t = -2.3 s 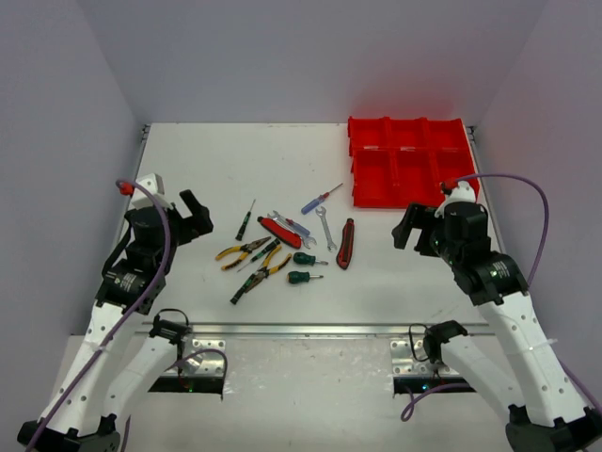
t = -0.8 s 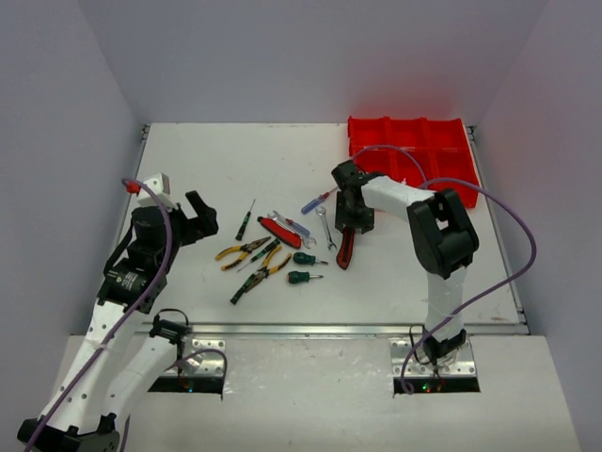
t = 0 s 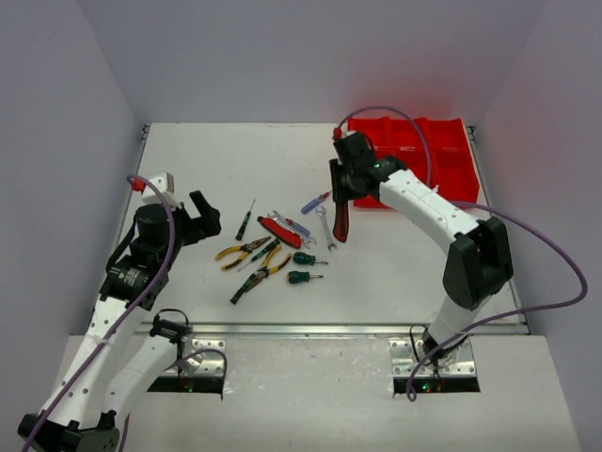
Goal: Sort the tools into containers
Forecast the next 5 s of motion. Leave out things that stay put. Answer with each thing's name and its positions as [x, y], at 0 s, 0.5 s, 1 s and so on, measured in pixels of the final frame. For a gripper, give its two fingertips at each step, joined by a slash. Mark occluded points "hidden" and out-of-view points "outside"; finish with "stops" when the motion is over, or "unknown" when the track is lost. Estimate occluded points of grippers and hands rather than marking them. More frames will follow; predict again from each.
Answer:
black and red utility knife: [341, 215] [379, 126] [377, 119] [369, 129] [372, 136] hidden [372, 136] [372, 136] [372, 136] hidden [372, 136]
red utility knife: [280, 233] [280, 233] [280, 233] [280, 233] [280, 233] [280, 233] [280, 233] [280, 233] [286, 220] [322, 146] [382, 122]
robot's left gripper: [181, 219]/[216, 213] [182, 219]/[216, 213] [183, 219]/[217, 213] [183, 220]/[217, 213] [182, 219]/[217, 213] [166, 222]/[201, 211] [163, 222]/[198, 211] [164, 222]/[199, 211] stops
robot's right gripper: [338, 195]/[347, 194] [386, 108]/[395, 110] [383, 88]/[391, 90] [365, 120]/[376, 120] [354, 96]/[385, 97] [264, 178]/[281, 167] [270, 226]/[280, 218] [270, 231]/[278, 223] [272, 228]/[277, 224] [334, 114]/[341, 114] [380, 110]/[386, 114]

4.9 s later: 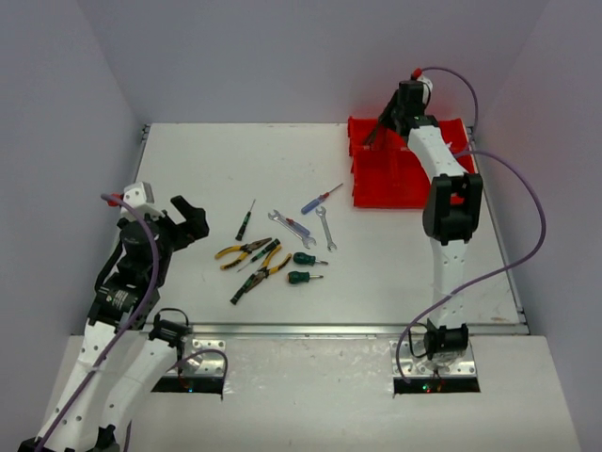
red utility knife: [384, 124] [371, 112] [367, 131] stops
blue-handled screwdriver: [320, 200] [320, 200] [320, 200] [320, 200] [320, 200] [320, 200] [317, 197] [341, 161] [383, 121] [409, 123] [404, 133]
robot's right gripper: [382, 115]/[388, 119] [373, 102]/[380, 105] [360, 107]/[381, 113] [349, 99]/[381, 108] [304, 192]/[332, 196] [309, 193]/[329, 198] [316, 196]/[320, 197] [308, 180]/[312, 180] [391, 109]/[395, 109] [409, 116]/[413, 116] [400, 122]/[415, 126]

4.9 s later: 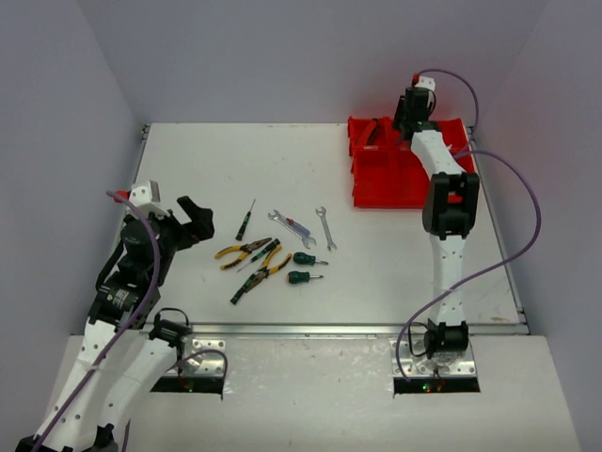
blue-handled screwdriver: [294, 225] [294, 225] [295, 225] [297, 225] [300, 221] [312, 206] [428, 112] [419, 123] [409, 135] hidden [404, 140]
robot's left gripper: [175, 219]/[210, 211] [173, 219]/[208, 211] [160, 223]/[195, 211] [162, 223]/[196, 211] [163, 222]/[198, 211] stops
robot's right gripper: [402, 121]/[414, 124] [370, 102]/[393, 103] [276, 215]/[284, 209] [291, 226]/[295, 222] [297, 223]/[300, 221] [307, 210]/[308, 209] [424, 109]/[425, 110] [412, 123]/[413, 124] [399, 113]/[417, 121] [319, 169]/[347, 165] [297, 239]/[323, 226]

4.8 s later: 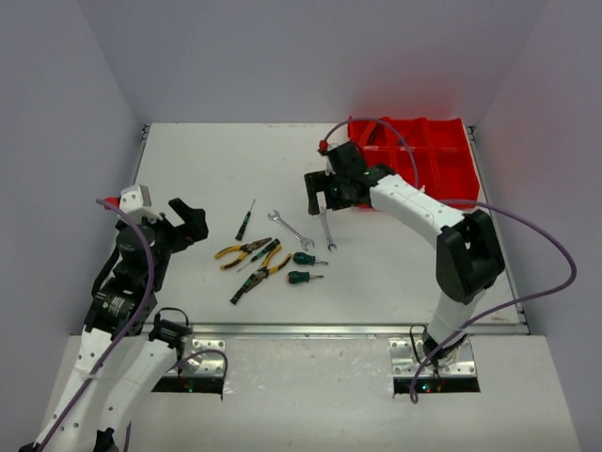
stubby green screwdriver: [309, 259] [309, 259] [311, 261] [316, 261] hidden hidden hidden hidden hidden hidden [442, 137]
robot's right gripper: [310, 211]/[339, 205] [297, 254]/[311, 242] [298, 261]/[306, 253] [304, 259]/[310, 253] [379, 148]/[389, 148] [440, 113]/[450, 116] [441, 112]/[450, 114] [429, 115]/[452, 121] [310, 146]/[339, 133] [294, 253]/[310, 228] [293, 286]/[301, 267]

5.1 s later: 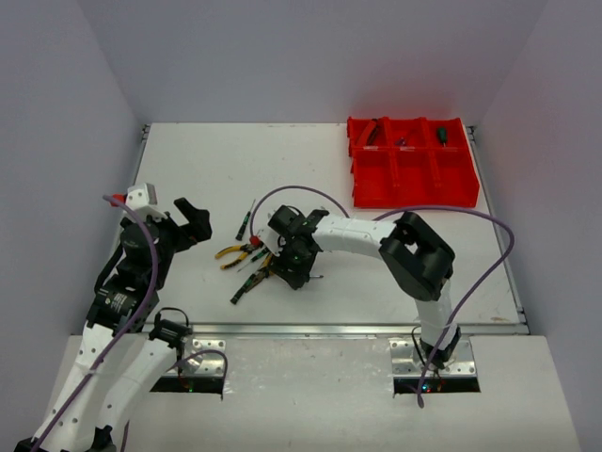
stubby green screwdriver: [303, 277] [309, 269] [405, 137] hidden hidden [436, 137] stops
thin black-green precision screwdriver: [245, 222] [245, 222] [245, 222] [245, 222] [245, 222] [245, 222] [245, 222] [245, 222] [242, 224] [244, 223] [280, 217]
robot's left gripper: [172, 221]/[207, 212] [176, 220]/[210, 212] [178, 219]/[212, 212] [181, 219]/[215, 213] [187, 220]/[221, 215] [187, 220]/[221, 216] [199, 224]/[233, 220] [234, 202]/[258, 199] [236, 227]/[252, 226] [244, 226]/[245, 226] [276, 213]/[277, 213]
robot's right gripper: [294, 287]/[301, 271] [299, 270]/[304, 263] [397, 123]/[407, 123] [439, 111]/[448, 114] [443, 118]/[453, 121] [419, 101]/[444, 114] [339, 183]/[371, 182] [348, 250]/[374, 242] [352, 266]/[375, 252] [347, 260]/[370, 248] [318, 234]/[333, 231]

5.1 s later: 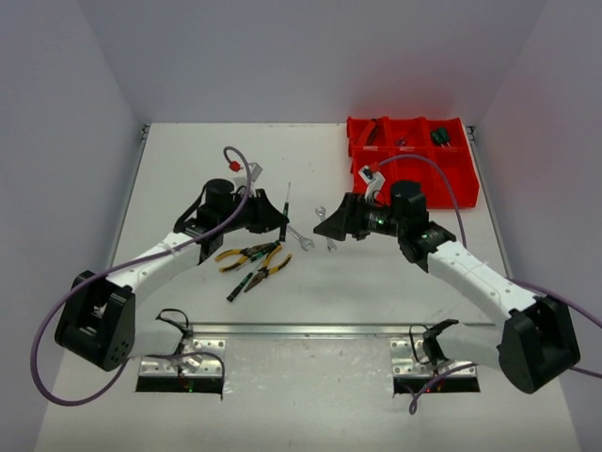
thin black-green precision screwdriver: [285, 216] [306, 236] [338, 213] [376, 176] [386, 166] hidden hidden hidden hidden hidden hidden
robot's left gripper: [286, 220]/[287, 220] [311, 242]/[312, 242] [295, 225]/[314, 233] [231, 221]/[263, 221] [221, 233]/[255, 231] [229, 245]/[262, 245] [253, 250]/[263, 251] [232, 264]/[252, 267] [230, 283]/[243, 286] [238, 288]/[239, 288] [248, 276]/[249, 277]
robot's right gripper: [315, 229]/[330, 227] [306, 227]/[309, 227] [315, 220]/[315, 220] [391, 162]/[391, 162] [377, 161]/[387, 165] [366, 162]/[393, 171] [352, 211]/[375, 216] [353, 205]/[376, 208] [354, 205]/[376, 205] [353, 206]/[375, 206] [336, 209]/[351, 211]

